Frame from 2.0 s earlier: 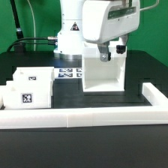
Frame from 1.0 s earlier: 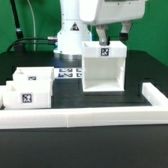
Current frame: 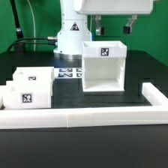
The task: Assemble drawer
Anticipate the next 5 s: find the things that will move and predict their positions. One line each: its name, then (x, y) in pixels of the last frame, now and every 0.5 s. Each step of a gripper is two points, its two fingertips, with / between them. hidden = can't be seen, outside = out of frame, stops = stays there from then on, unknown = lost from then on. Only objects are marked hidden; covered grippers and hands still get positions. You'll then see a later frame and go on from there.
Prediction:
white drawer housing: (104, 66) (104, 66) (104, 66) (104, 66) (103, 66) (102, 67) (104, 69) (107, 73) (109, 76) (112, 79) (115, 79)
gripper: (103, 34)/(125, 33) (106, 38)/(130, 36) (107, 39)/(131, 38) (108, 45)/(132, 44) (115, 47)/(125, 47) (120, 47)/(121, 47) (122, 48)/(123, 48) (132, 54)/(134, 54) (135, 56)/(136, 55) (134, 56)/(136, 56) (135, 58)/(137, 58)

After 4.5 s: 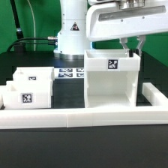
white drawer housing: (112, 79) (115, 79) (118, 78) (122, 77) (127, 77) (132, 78) (136, 81) (139, 83) stops
gripper: (134, 56)/(136, 56) (135, 58)/(137, 58) (137, 58)/(139, 57) (141, 58)/(143, 58) (135, 59)/(135, 59) (139, 59)/(139, 59) (148, 63)/(149, 63) (149, 65)/(150, 65) (145, 65)/(155, 65) (141, 59)/(155, 58) (130, 49)/(145, 44)

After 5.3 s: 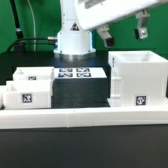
gripper: (116, 47)/(141, 40) (95, 41)/(126, 32) (73, 49)/(104, 46) (56, 57)/(85, 55) (42, 63)/(70, 61) (38, 69)/(64, 67) (36, 74)/(63, 73) (31, 78)/(59, 76) (35, 88)/(63, 86) (35, 94)/(62, 93) (40, 94)/(57, 93)

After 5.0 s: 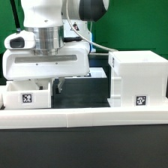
white drawer with knob: (28, 95) (28, 95) (35, 90) (41, 89) (47, 90) (57, 91) (67, 92) (74, 94) (80, 95) (86, 96) (93, 97)
gripper: (40, 94)/(57, 93) (48, 94)/(50, 94) (51, 93)/(53, 92) (57, 85)/(59, 85) (59, 86)/(61, 86) (58, 87)/(59, 86) (62, 88)/(62, 87) (67, 90)/(67, 89) (69, 91)/(69, 90) (74, 92)/(74, 91) (81, 94)/(81, 93)

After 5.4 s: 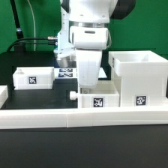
white drawer with knob: (98, 97) (101, 98) (104, 98) (106, 98) (106, 98) (106, 98) (106, 98) (106, 98) (110, 98) (117, 98) (126, 97)
gripper: (85, 94)/(85, 93) (86, 94)/(86, 93) (88, 95)/(88, 95) (93, 95)/(93, 95) (93, 96)/(90, 88) (82, 84)/(79, 75) (67, 87)/(66, 77) (62, 96)/(58, 85) (74, 99)/(71, 87) (90, 98)/(86, 86) (100, 98)/(97, 85)

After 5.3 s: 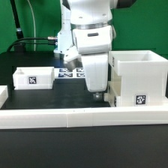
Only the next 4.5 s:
gripper: (97, 97)/(96, 85) (73, 84)/(76, 73) (62, 73)/(66, 65) (57, 72)/(65, 64) (41, 65)/(58, 60) (37, 63)/(59, 60) (36, 67)/(60, 66) (36, 71)/(59, 71) (36, 73)/(59, 72) (36, 76)/(59, 75)

